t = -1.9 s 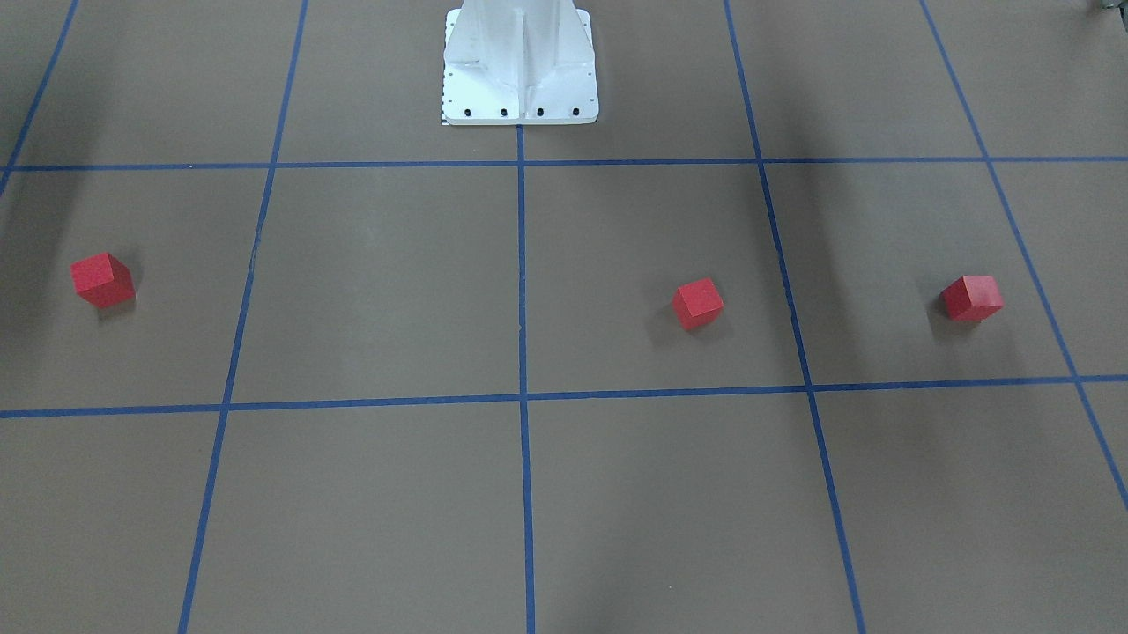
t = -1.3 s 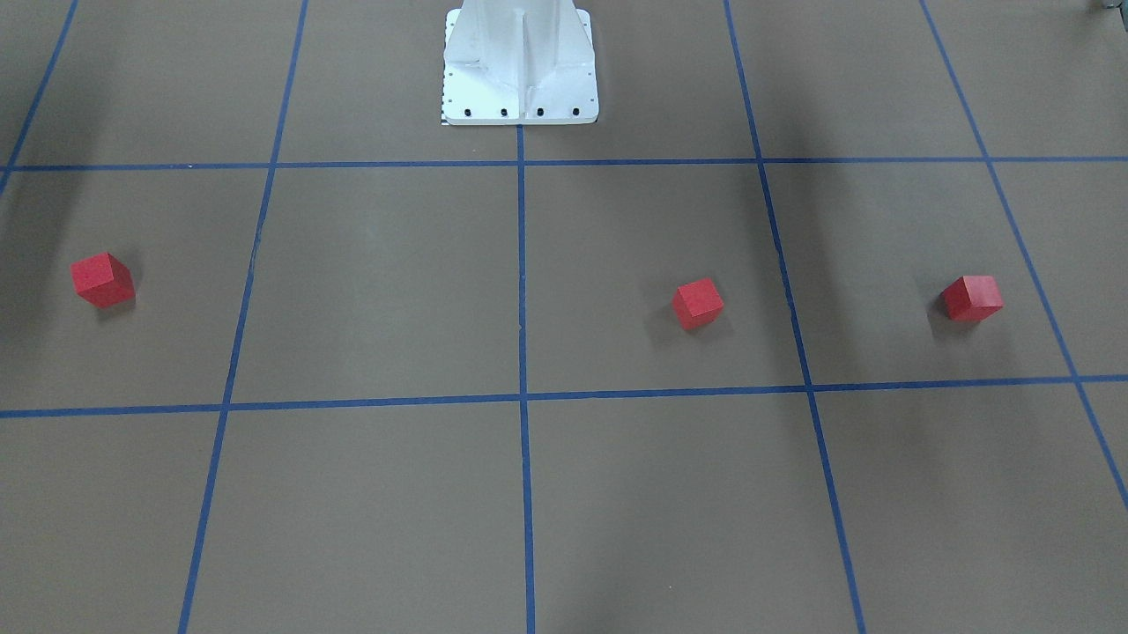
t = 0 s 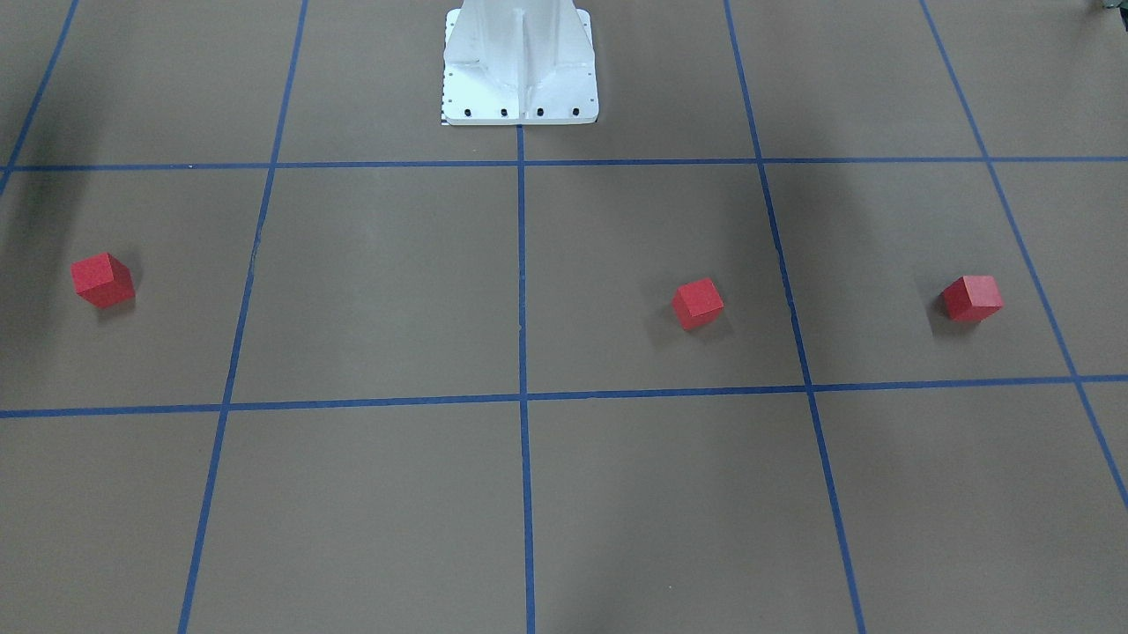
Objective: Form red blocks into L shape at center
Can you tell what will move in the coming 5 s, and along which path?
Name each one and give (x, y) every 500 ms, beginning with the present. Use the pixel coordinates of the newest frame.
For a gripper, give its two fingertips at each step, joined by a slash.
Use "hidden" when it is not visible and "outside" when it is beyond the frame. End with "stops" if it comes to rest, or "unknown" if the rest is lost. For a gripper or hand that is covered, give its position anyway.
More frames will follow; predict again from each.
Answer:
red cube: (102, 280) (102, 280) (102, 280) (102, 280) (104, 280) (106, 280) (113, 281) (176, 297) (240, 313) (318, 313) (418, 289)
robot's right gripper: outside outside (34, 291)/outside (99, 275)/(33, 296) (111, 274)/(44, 291) (128, 277)/(61, 296) (128, 280)/(74, 298) (135, 295)/(96, 309) (218, 333)/(177, 346) (350, 316)/(310, 323) (480, 284)/(442, 284)

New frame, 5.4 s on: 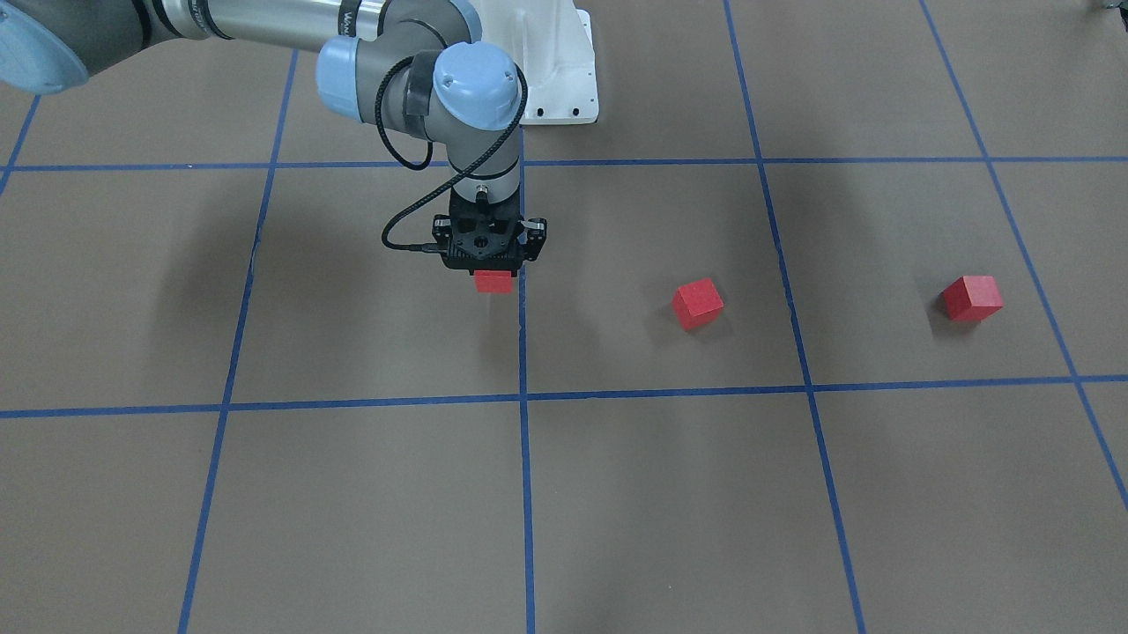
red cube: (495, 271) (504, 270) (513, 269) stops
robot's left gripper: outside outside outside outside outside outside outside outside outside (956, 295)/(891, 272) (806, 291)/(746, 283)
robot's right gripper: (518, 276)/(483, 276) (541, 278)/(506, 276) (539, 277)/(504, 275) (540, 275)/(506, 275) (541, 275)/(507, 275) (541, 275)/(506, 276) (553, 273)/(493, 273) (526, 304)/(462, 303) (355, 386)/(277, 392) (95, 413)/(3, 427) outside

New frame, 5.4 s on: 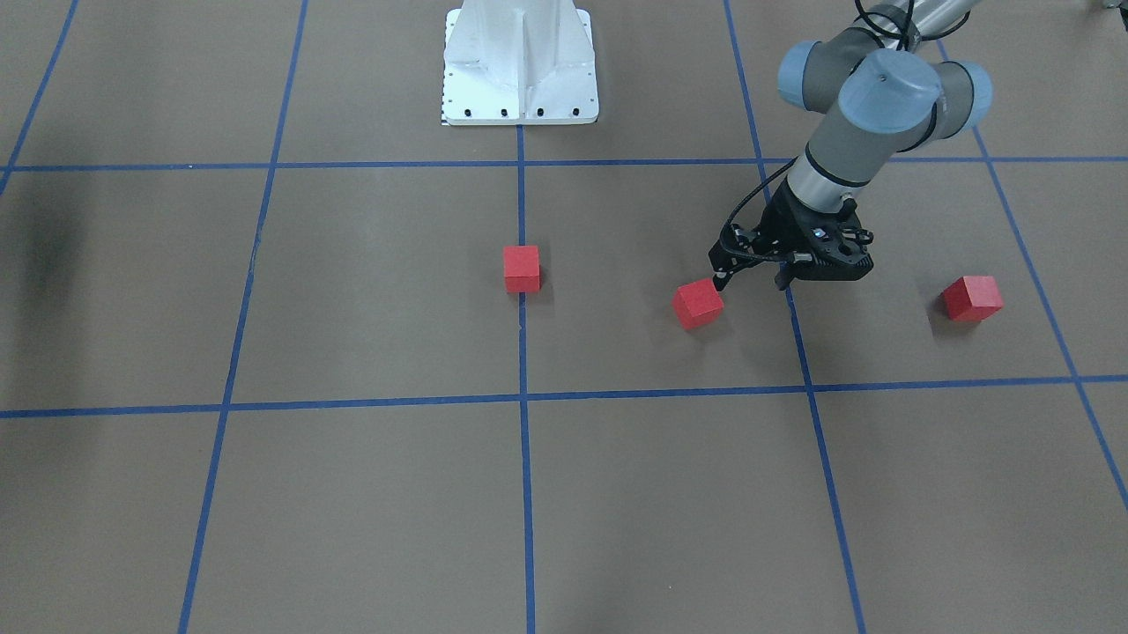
red cube: (698, 303) (698, 303) (698, 303) (692, 307) (624, 329) (572, 338) (541, 330) (525, 322) (522, 314) stops
robot's left gripper: (764, 288)/(708, 291) (732, 290)/(675, 302) (723, 292)/(668, 303) (706, 299)/(672, 303) (653, 317)/(616, 317) (564, 338)/(526, 335) (546, 324)/(510, 321) (543, 314)/(506, 312) (537, 306)/(501, 305) stops

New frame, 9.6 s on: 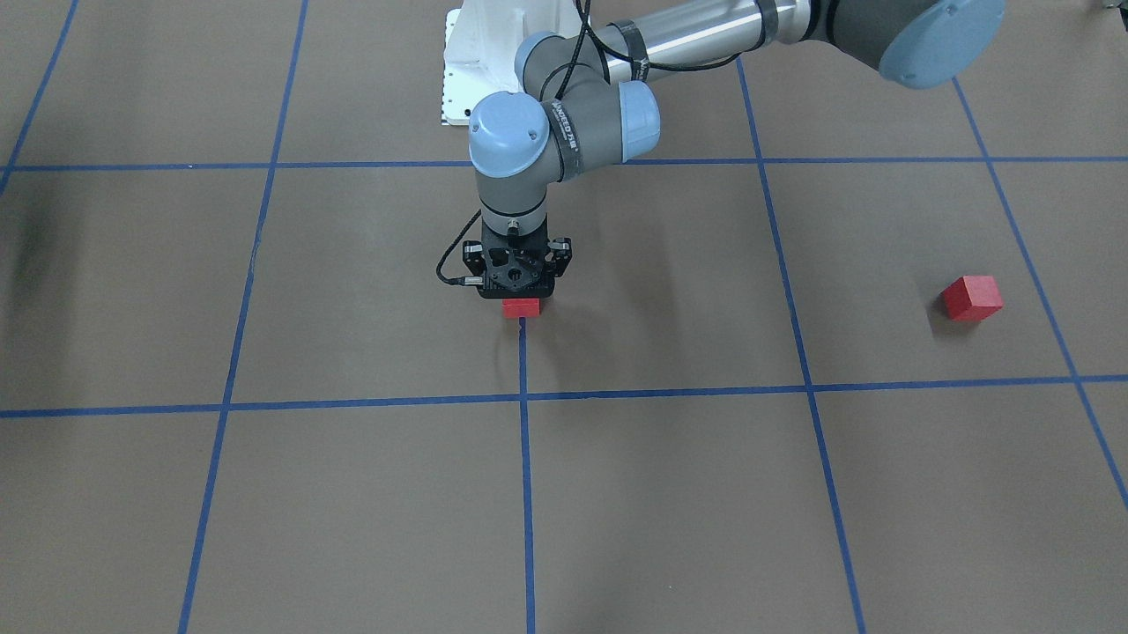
robot's left gripper: (537, 290)/(501, 291) (541, 289)/(498, 290) (544, 278)/(487, 277) (641, 272)/(579, 263) (852, 287)/(787, 273) (1011, 275)/(943, 268) (1030, 292)/(969, 286) (1026, 295)/(968, 292) (1023, 297)/(965, 293) (1013, 297)/(956, 293) (998, 296)/(944, 290)

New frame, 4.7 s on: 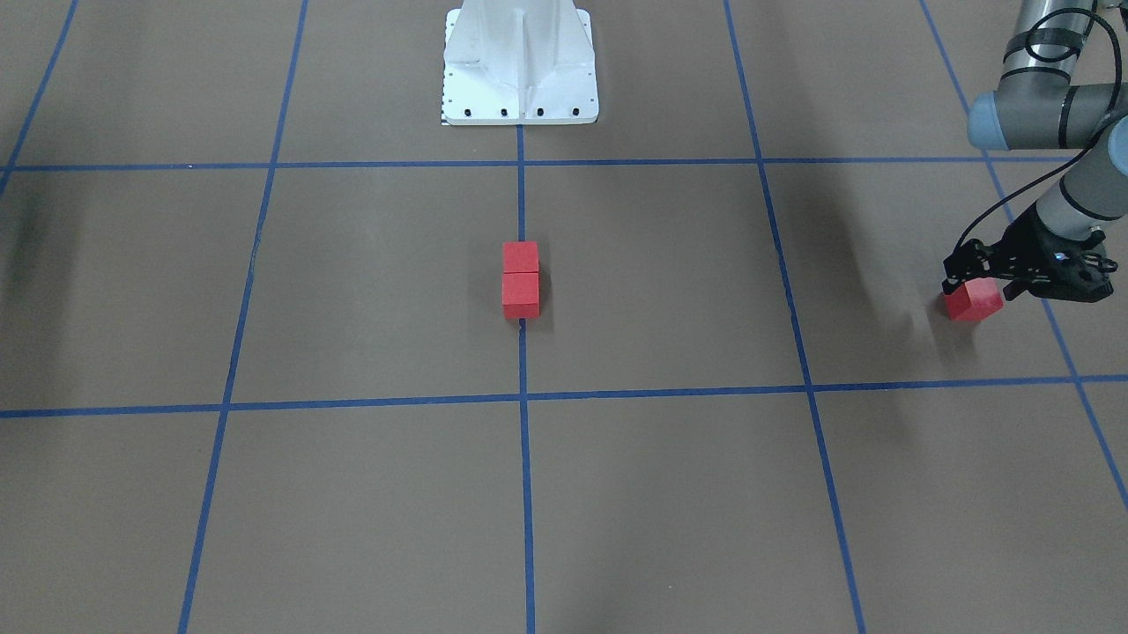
red cube: (971, 298) (971, 298) (971, 298) (967, 301) (961, 307) (901, 304) (768, 289) (665, 280) (642, 285) (619, 289) (593, 293)
robot's left gripper: (1004, 296)/(947, 291) (998, 295)/(945, 289) (997, 294)/(948, 289) (991, 295)/(952, 291) (974, 309)/(940, 300) (895, 331)/(860, 311) (761, 319)/(731, 292) (656, 274)/(632, 243) (634, 285)/(619, 250) (618, 311)/(609, 276) (580, 315)/(574, 282)

